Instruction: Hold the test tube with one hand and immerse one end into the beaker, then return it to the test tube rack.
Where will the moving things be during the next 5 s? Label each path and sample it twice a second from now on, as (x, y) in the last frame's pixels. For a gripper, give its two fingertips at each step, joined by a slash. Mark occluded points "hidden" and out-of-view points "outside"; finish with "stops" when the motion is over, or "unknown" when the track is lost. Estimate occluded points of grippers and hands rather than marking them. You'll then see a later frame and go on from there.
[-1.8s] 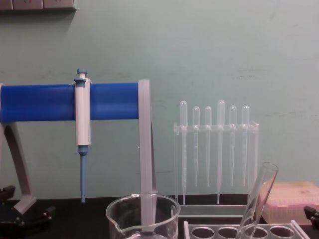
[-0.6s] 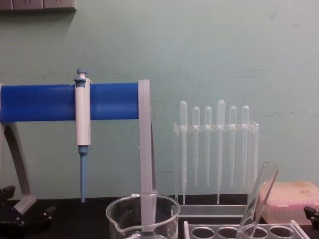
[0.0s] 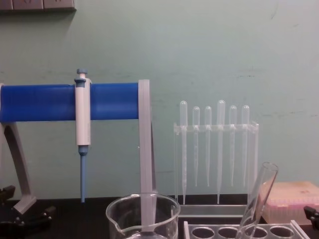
glass test tube: (248, 225) (248, 225) (248, 225) (248, 225) (248, 225) (248, 225) (247, 225) (246, 226) (245, 226) (242, 227) (242, 202)
robot's right gripper: (310, 212)/outside (309, 188)/outside outside outside (307, 224)/(313, 191) (265, 221)/(275, 189) (245, 212)/(260, 183) (246, 209)/(258, 185) (251, 201)/(256, 190) (253, 199)/(256, 192) (253, 180)/(257, 174)

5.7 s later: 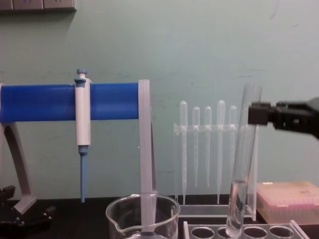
glass test tube: (244, 159) (245, 144) stops
robot's right gripper: (253, 118)/(255, 114) (254, 100)/(257, 98) stops

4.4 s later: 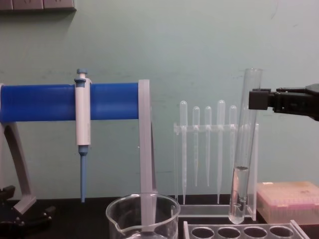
glass test tube: (245, 146) (245, 146) (245, 145) (245, 145) (223, 119) (180, 102) (161, 122) (158, 157) (156, 184) (155, 200) (154, 203)
robot's right gripper: (253, 102)/(256, 100) (254, 102)/(256, 100) (254, 102)/(256, 100) (254, 102)/(256, 100) (244, 81)/(246, 79) (183, 42)/(187, 43) (168, 77)/(173, 76) (161, 114)/(166, 111) (157, 145)/(162, 141) (155, 164)/(161, 158) (154, 167)/(159, 161)

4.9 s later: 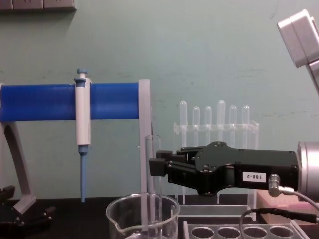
glass test tube: (155, 203) (150, 201) (149, 203) (148, 205) (148, 207) (148, 209) stops
robot's right gripper: (154, 167)/(160, 161) (151, 165)/(156, 158) (148, 165)/(154, 159) (148, 171)/(154, 165) (148, 177)/(154, 171) stops

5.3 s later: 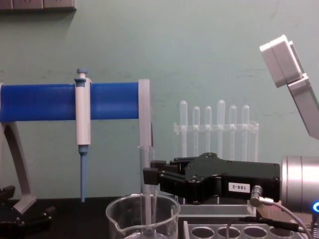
glass test tube: (148, 210) (148, 210) (148, 210) (148, 210) (148, 210) (148, 210) (148, 210) (144, 192) (141, 162) (152, 129) (183, 108)
robot's right gripper: (148, 176)/(154, 170) (148, 176)/(154, 170) (148, 176)/(154, 170) (148, 176)/(154, 170) (148, 176)/(154, 170) (148, 176)/(154, 170) (148, 176)/(154, 170) (142, 158)/(147, 152) (141, 123)/(146, 118) (154, 89)/(159, 86) (187, 64)/(192, 61)

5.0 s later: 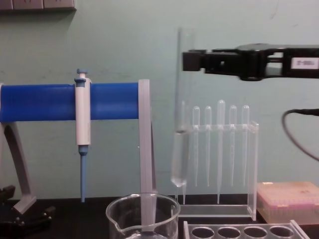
glass test tube: (183, 108) (229, 129) (237, 154) (239, 175) (237, 194) (236, 209) (236, 215) (236, 219) (237, 223) (238, 226) (238, 227)
robot's right gripper: (187, 64)/(192, 61) (234, 84)/(237, 80) (247, 117)/(250, 113) (244, 133)/(247, 128) (238, 159)/(241, 153) (238, 175)/(242, 168) (236, 186)/(240, 179) (237, 188)/(242, 180) (231, 192)/(241, 174) (240, 124)/(261, 104) (290, 123)/outside

